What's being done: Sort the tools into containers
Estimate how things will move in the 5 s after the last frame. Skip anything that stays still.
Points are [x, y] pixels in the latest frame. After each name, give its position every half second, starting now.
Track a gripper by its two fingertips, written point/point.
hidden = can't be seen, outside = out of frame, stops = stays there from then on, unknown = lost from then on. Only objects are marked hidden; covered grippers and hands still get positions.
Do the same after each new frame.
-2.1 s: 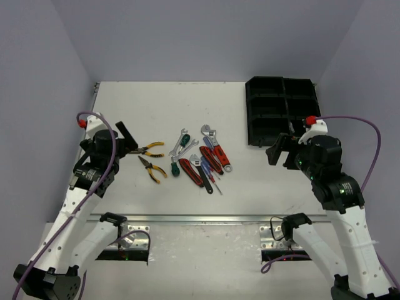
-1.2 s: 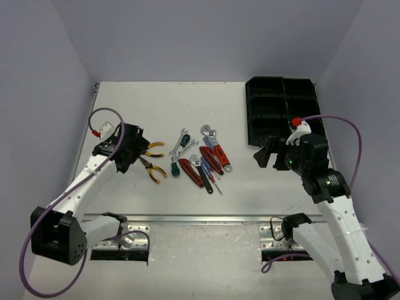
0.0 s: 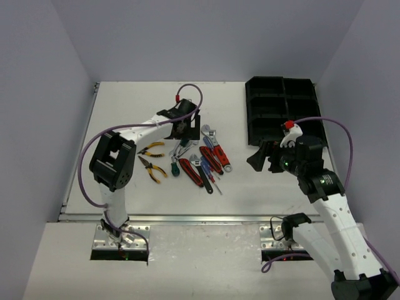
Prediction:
stubby green screwdriver: [184, 142] [184, 142] [184, 142] [182, 141] [204, 149] hidden hidden [244, 123] hidden hidden hidden
robot's left gripper: [174, 137]/[194, 139] [180, 136]/[193, 139] [185, 138]/[190, 139] [183, 138]/[189, 139] [210, 143]/[213, 142] [219, 142]/[221, 140] [208, 128]/[223, 123] [151, 129]/[170, 122] [142, 151]/[164, 150] [145, 155]/[167, 155] [134, 154]/[157, 151]
robot's right gripper: [248, 159]/[266, 159] [247, 161]/[265, 160] [246, 162]/[264, 161] [234, 160]/[247, 158] [212, 155]/[220, 149] [211, 153]/[213, 152] [220, 151]/[223, 151] [253, 102]/[257, 105] [258, 81]/[261, 84] [259, 75]/[270, 85] [241, 71]/[258, 81]

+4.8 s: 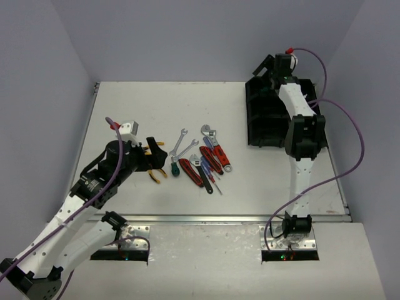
stubby green screwdriver: [175, 167] [175, 167] [175, 167] [176, 167] [176, 169] hidden hidden [256, 94] hidden [256, 94] [256, 94]
robot's left gripper: [144, 153]/[165, 153] [119, 153]/[142, 147] [116, 154]/[139, 147] [119, 153]/[143, 148] [119, 153]/[142, 148] [118, 153]/[141, 147] [120, 152]/[144, 147] [120, 152]/[144, 147] [115, 153]/[138, 146] stops
robot's right gripper: [255, 72]/[268, 84] [171, 136]/[189, 129] [173, 169]/[182, 163] [170, 167]/[177, 163] [172, 171]/[176, 169] [227, 82]/[232, 83] [263, 80]/[267, 82] [258, 73]/[275, 82] [234, 90]/[257, 91] [208, 155]/[222, 151] [204, 170]/[208, 168]

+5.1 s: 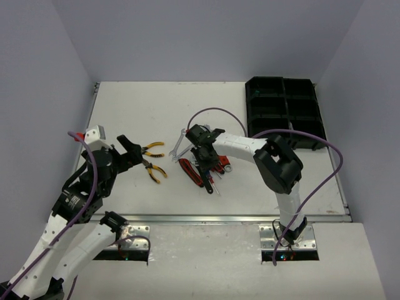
blue and red screwdriver: [210, 179] [209, 179] [217, 166] [247, 117] [271, 104] [278, 102] [265, 106] hidden hidden hidden hidden
robot's right gripper: [204, 171]/[208, 169] [203, 172]/[207, 170] [204, 166]/[205, 166] [253, 101]/[254, 101] [286, 90]/[286, 90] [287, 100]/[287, 101] [275, 102]/[276, 104] [265, 85]/[271, 97] [194, 117]/[201, 116] [204, 136]/[208, 134] [205, 144]/[209, 142]

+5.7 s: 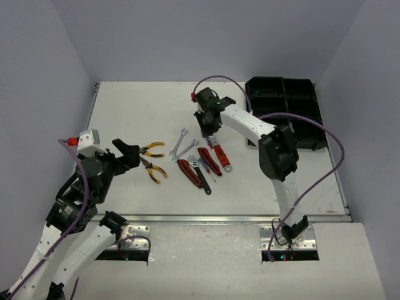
blue and red screwdriver: [210, 144] [236, 126] [265, 107] [263, 112] stops
blue and red screwdriver: [207, 169] [207, 169] [207, 169] [207, 169] [207, 169] [207, 169] [206, 169] [207, 168] [244, 133] [269, 110] [265, 114]
robot's right gripper: [205, 135]/[207, 134] [272, 95]/[273, 97] [276, 103]/[276, 106] [273, 92]/[275, 106] [204, 108]/[215, 109] [197, 165]/[203, 162] [203, 170]/[207, 167] [206, 167]/[207, 167] [249, 105]/[250, 106] [273, 109]/[274, 111] [265, 91]/[269, 107]

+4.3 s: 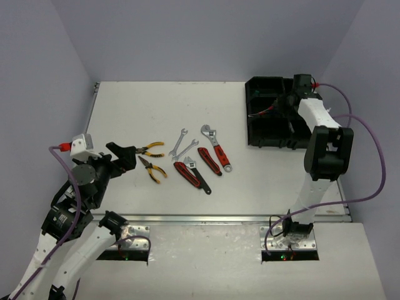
yellow-handled needle-nose pliers: [148, 150] [148, 150] [148, 150] [148, 150] [148, 150] [148, 150] [151, 149] [157, 146] [170, 147] [190, 151] [190, 151]
robot's left gripper: [112, 153]/[135, 147] [112, 153]/[134, 147] [116, 152]/[139, 146] [133, 157]/[153, 144] [147, 151]/[157, 141] [151, 156]/[156, 151] [153, 153]/[154, 152] [151, 155]/[152, 154] [182, 155]/[183, 155] [188, 157]/[188, 157] [186, 157]/[187, 157]
robot's right gripper: [273, 106]/[274, 107] [271, 101]/[273, 112] [241, 86]/[254, 98] [229, 140]/[250, 141] [235, 166]/[254, 166] [232, 169]/[251, 168] [231, 169]/[249, 168] [223, 166]/[240, 165] [198, 152]/[208, 153] [193, 155]/[196, 156] [190, 156]/[192, 156]

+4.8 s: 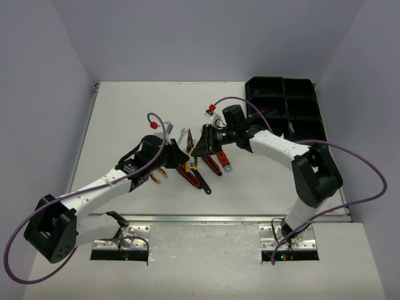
yellow-handled needle-nose pliers: [191, 151] [189, 150] [191, 151] [218, 143] [245, 135] [270, 127] [266, 127] [262, 130] [265, 132] hidden hidden
robot's left gripper: [188, 157]/[188, 157] [185, 157]/[186, 157] [175, 153]/[191, 154] [156, 146]/[178, 144] [141, 150]/[164, 149] [144, 154]/[166, 154] [144, 154]/[167, 155] [144, 154]/[167, 155] [138, 159]/[160, 153] [138, 177]/[150, 170] [147, 178]/[153, 174]
robot's right gripper: [191, 155]/[193, 156] [187, 159]/[190, 160] [190, 161]/[191, 161] [218, 143]/[219, 143] [260, 131]/[261, 132] [265, 126]/[265, 127] [259, 126]/[260, 127] [256, 119]/[257, 132] [249, 104]/[257, 123] [229, 145]/[245, 152] [229, 148]/[244, 152]

